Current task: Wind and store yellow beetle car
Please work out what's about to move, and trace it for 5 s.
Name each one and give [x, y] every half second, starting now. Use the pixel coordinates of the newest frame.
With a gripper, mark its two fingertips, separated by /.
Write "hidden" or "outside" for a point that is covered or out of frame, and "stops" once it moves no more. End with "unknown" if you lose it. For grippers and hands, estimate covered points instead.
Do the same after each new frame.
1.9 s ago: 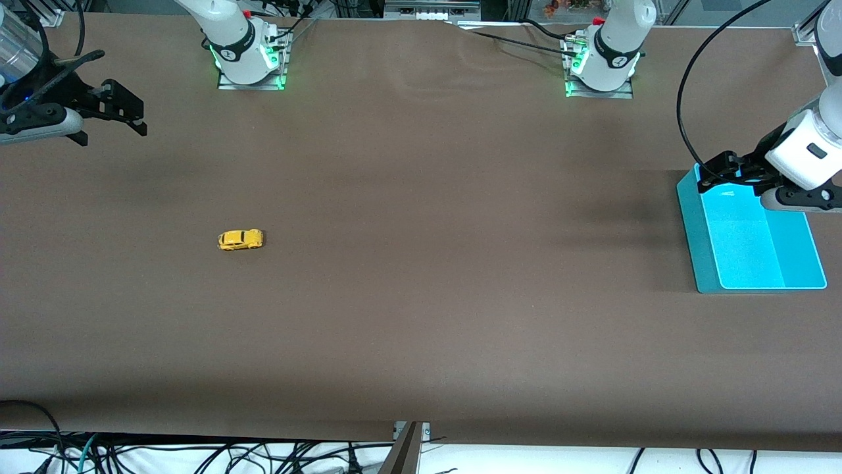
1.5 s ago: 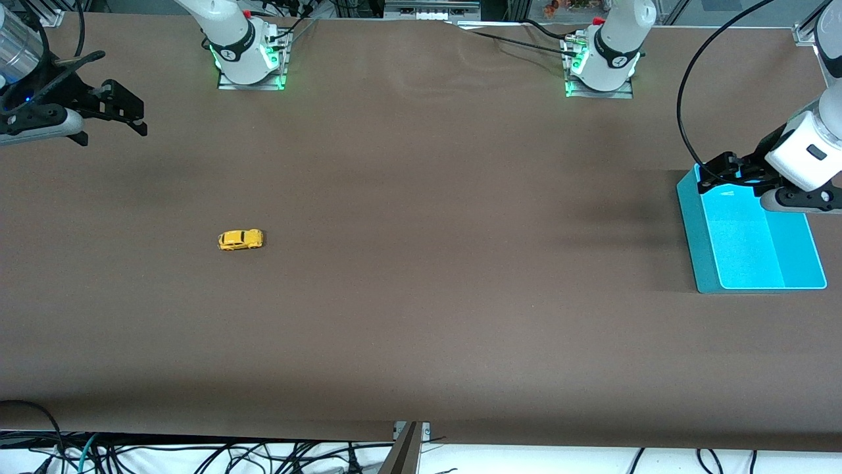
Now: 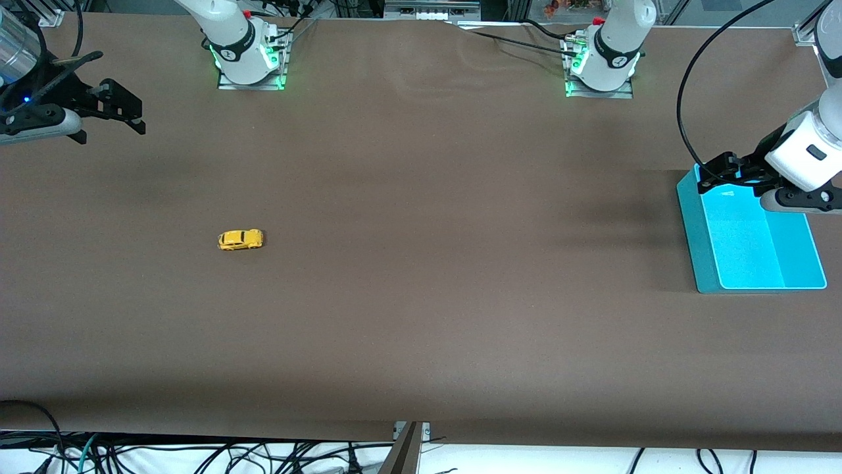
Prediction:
robot's right gripper: [87, 138]/[140, 129] [87, 138]/[141, 129] [87, 138]/[141, 129] [87, 138]/[141, 129] [87, 138]/[141, 129] [91, 142]/[144, 133] [132, 181]/[178, 162] [187, 239]/[208, 204] [216, 255]/[223, 219] [234, 252]/[240, 219] [235, 250]/[239, 222]

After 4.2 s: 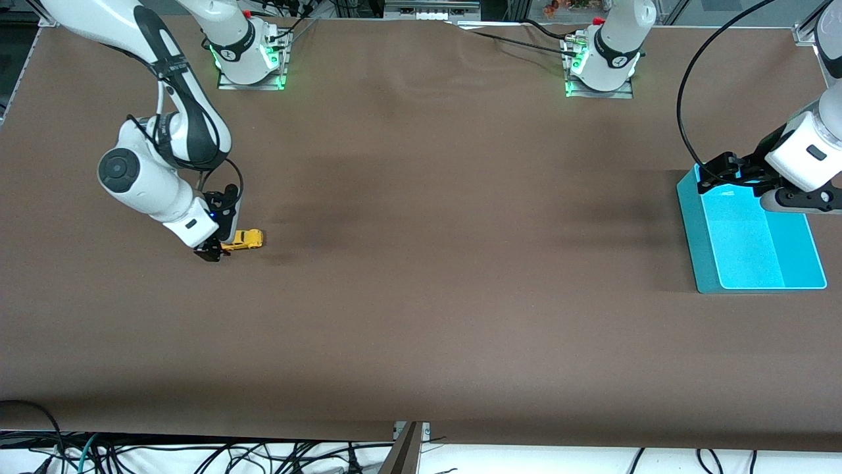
yellow beetle toy car: [241, 240] [241, 240] [241, 240] [240, 237] [218, 238] [197, 240] [176, 241] [184, 241] [277, 226] [441, 197] [588, 171]
robot's right gripper: [227, 253]/[233, 219] [233, 251]/[237, 219] [237, 247]/[240, 226] [239, 244]/[240, 229] [225, 246]/[226, 231] [193, 248]/[194, 234] [172, 249]/[174, 235] [177, 251]/[178, 234] [177, 271]/[179, 238] [143, 261]/[148, 222] [95, 227]/[116, 185]

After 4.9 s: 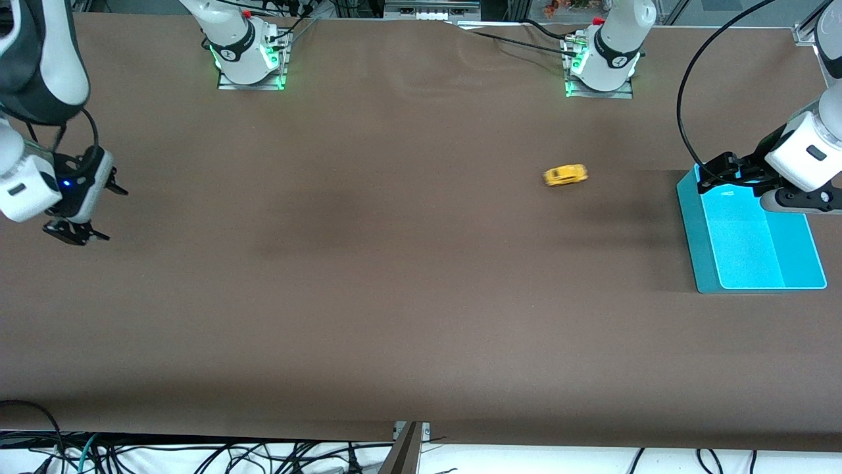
yellow beetle toy car: [566, 175] [649, 160] [719, 147] [735, 144] [735, 144] hidden [735, 144] stops
robot's left gripper: [702, 190]/[752, 192] [702, 190]/[752, 192] [702, 190]/[752, 192] [693, 184]/[743, 188] [669, 170]/[717, 176] [666, 151]/[710, 166] [711, 139]/[742, 171] [740, 130]/[764, 163] [741, 120]/[760, 151] [728, 124]/[745, 154] [720, 131]/[737, 159]
robot's right gripper: [105, 236]/[122, 195] [83, 216]/[112, 176] [77, 208]/[111, 169] [76, 168]/[126, 145] [84, 147]/[137, 134] [81, 144]/[134, 136] [67, 136]/[122, 129] [55, 134]/[111, 128] stops

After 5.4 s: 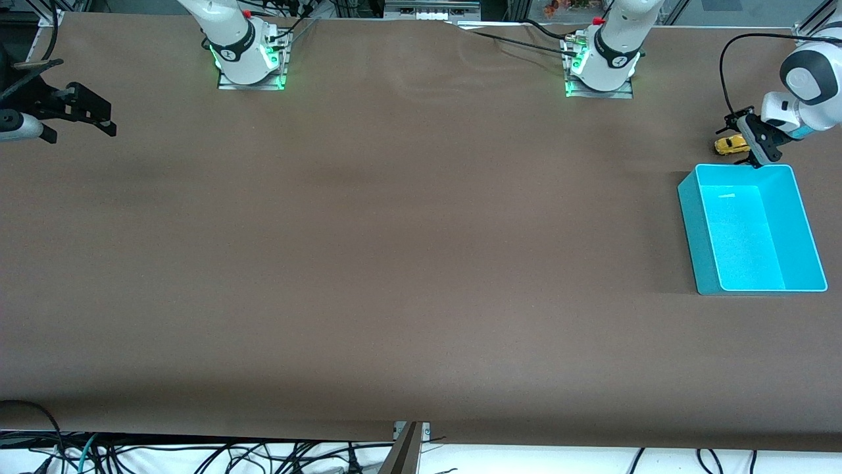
robot's left gripper: [720, 136]/[737, 163] [721, 135]/[738, 163] [721, 130]/[738, 158] [709, 132]/[724, 159] [703, 135]/[717, 161] [702, 145]/[709, 158] [715, 147]/[718, 152] [750, 136]/[752, 142] [770, 134]/[777, 155] [776, 132]/[784, 168] [774, 132]/[782, 168]

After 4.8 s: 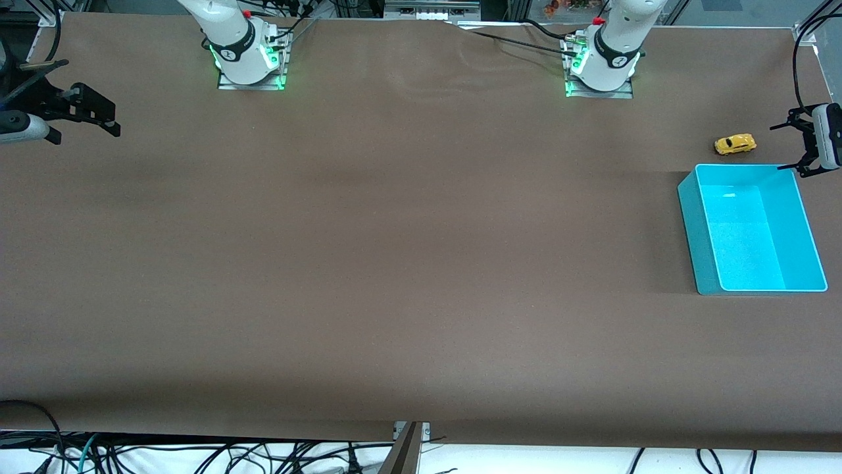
robot's left gripper: [774, 133]/[781, 169] [774, 132]/[782, 168] [777, 122]/[786, 157] [754, 125]/[767, 157] [754, 131]/[768, 161] [756, 132]/[771, 161] [756, 129]/[771, 158] [752, 127]/[766, 155] [749, 125]/[762, 153] [744, 124]/[757, 152] [739, 125]/[751, 154]

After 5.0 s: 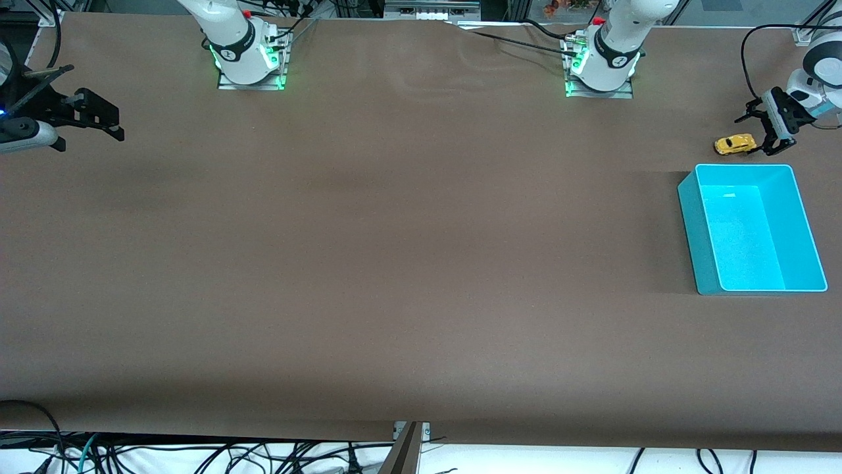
yellow beetle toy car: [735, 144] [735, 143] [737, 142] [773, 139] [810, 150] [783, 183] [751, 209] [738, 217] [735, 220] stops
robot's left gripper: [739, 125]/[751, 154] [734, 132]/[743, 153] [737, 137]/[742, 150] [778, 129]/[784, 143] [830, 142]/[836, 158] [803, 176]/[809, 195] [745, 204]/[748, 220] [739, 217]/[743, 232] [740, 210]/[748, 238] [792, 179]/[801, 217] [803, 166]/[820, 208]

